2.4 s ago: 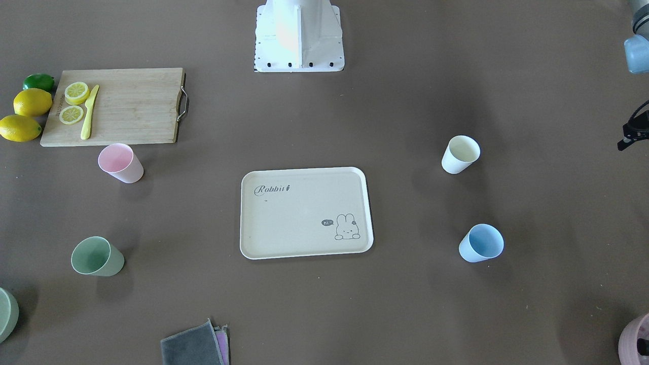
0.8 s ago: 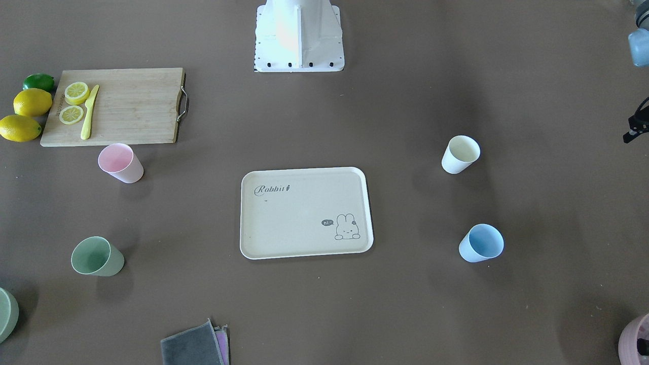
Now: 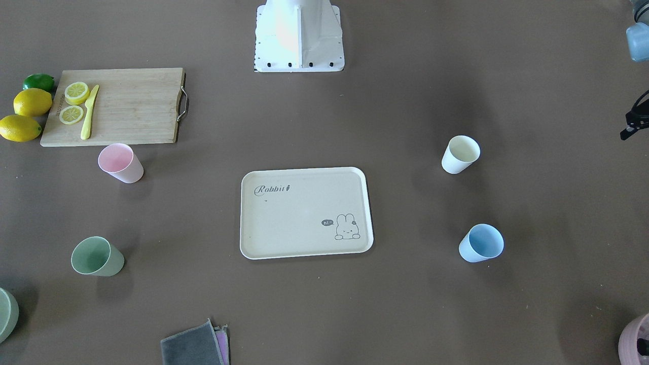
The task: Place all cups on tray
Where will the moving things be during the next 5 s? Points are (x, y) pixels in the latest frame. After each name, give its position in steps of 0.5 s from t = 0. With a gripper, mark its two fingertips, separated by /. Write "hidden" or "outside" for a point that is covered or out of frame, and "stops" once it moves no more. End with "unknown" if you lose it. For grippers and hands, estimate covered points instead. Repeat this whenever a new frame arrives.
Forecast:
pink cup: (121, 163) (121, 163) (121, 163) (121, 163) (121, 163) (139, 164) (162, 164) (196, 169) (243, 180) (259, 181) (270, 184)
cream cup: (460, 154) (460, 154) (460, 154) (460, 154) (460, 154) (460, 154) (460, 154) (460, 154) (453, 155) (418, 160) (380, 170)
robot's left gripper: outside/(623, 138) outside/(623, 138) (644, 150)/(607, 142) (598, 148)/(562, 142) (579, 146)/(543, 140) (557, 138)/(523, 133) (525, 140)/(491, 137) (494, 151)/(463, 149) (478, 159)/(466, 158) (450, 158)/(449, 158) (391, 171)/(390, 171)
robot's right gripper: outside outside (40, 141)/(0, 154) (108, 150)/(73, 160) (119, 164)/(88, 173) (118, 166)/(105, 169) (131, 163)/(130, 164) (184, 176)/(183, 176) (234, 182)/(233, 182) (253, 182)/(251, 182) (256, 185)/(254, 186)

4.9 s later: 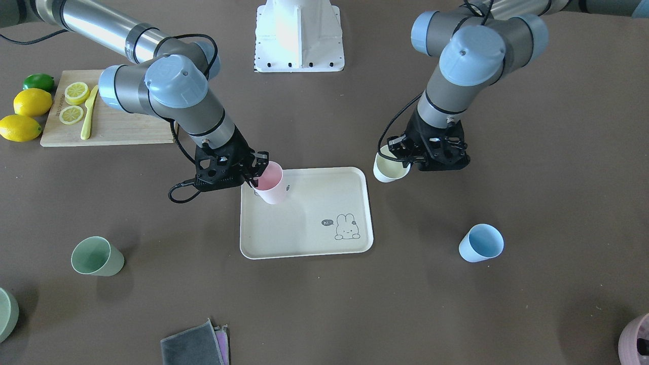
cream cup: (391, 164) (346, 186) (340, 189) stops
green cup: (97, 257) (97, 257) (97, 257) (98, 256) (99, 256) (100, 255) (129, 247) (195, 229) (260, 211) (266, 212) (267, 213)
blue cup: (481, 243) (481, 243) (481, 243) (481, 243) (481, 243) (481, 243) (481, 243) (481, 243) (481, 243) (474, 243) (466, 242)
robot's left gripper: (405, 165)/(404, 165) (358, 188)/(357, 188) (373, 193)/(349, 194) (428, 189)/(389, 188) (442, 192)/(402, 192) (445, 192)/(405, 192) (482, 204)/(440, 201) (532, 233)/(489, 229) (540, 249)/(499, 246) (530, 246)/(490, 242) (504, 241)/(481, 239)
robot's right gripper: (256, 184)/(255, 185) (257, 187)/(245, 189) (213, 206)/(173, 212) (121, 249)/(77, 255) (92, 258)/(48, 263) (95, 253)/(66, 257) (102, 259)/(101, 259) (201, 233)/(199, 233) (251, 212)/(249, 212) (268, 211)/(242, 214) (248, 219)/(207, 222)

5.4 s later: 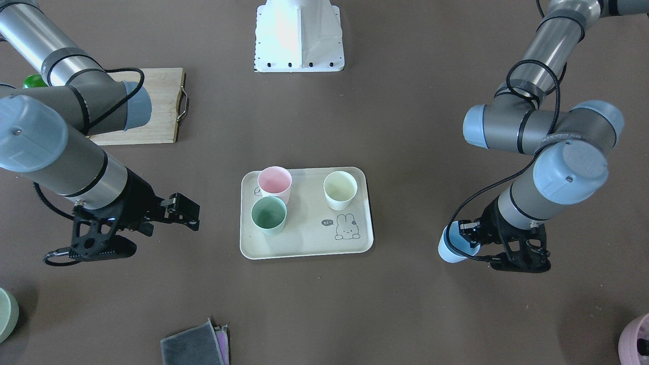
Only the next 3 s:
blue cup: (459, 241) (422, 236) (385, 231) (348, 225) stops
robot's left gripper: (473, 244)/(472, 244) (405, 235)/(404, 235) (362, 220)/(360, 220) (382, 228)/(355, 229) (480, 229)/(440, 225) (623, 214)/(579, 205) outside/(623, 163)
robot's right gripper: (196, 227)/(154, 232) (128, 235)/(84, 242) (102, 233)/(59, 240) (87, 230)/(44, 238) (57, 230)/(12, 239) outside outside

